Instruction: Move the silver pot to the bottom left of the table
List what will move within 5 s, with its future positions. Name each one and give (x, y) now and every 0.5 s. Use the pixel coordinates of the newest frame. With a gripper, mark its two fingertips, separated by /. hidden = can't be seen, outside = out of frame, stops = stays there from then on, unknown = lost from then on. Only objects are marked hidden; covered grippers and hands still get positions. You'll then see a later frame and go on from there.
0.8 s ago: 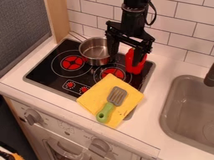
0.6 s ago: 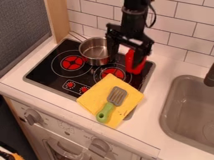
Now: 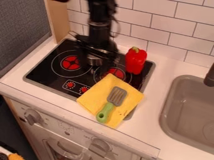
silver pot: (96, 51) (96, 51) (96, 51) (95, 52) (87, 55) (76, 49) (60, 64) (49, 73) (44, 76) (43, 78) (43, 82)
black robot gripper: (83, 65)/(104, 75) (84, 56)/(103, 65) (92, 57)/(107, 65) (98, 59)/(110, 66) (98, 63)/(104, 68) (89, 55)/(93, 59) (71, 70)/(75, 74) (59, 81)/(63, 85) (54, 86)/(58, 90) (52, 89)/(58, 94) (46, 93)/(59, 100)

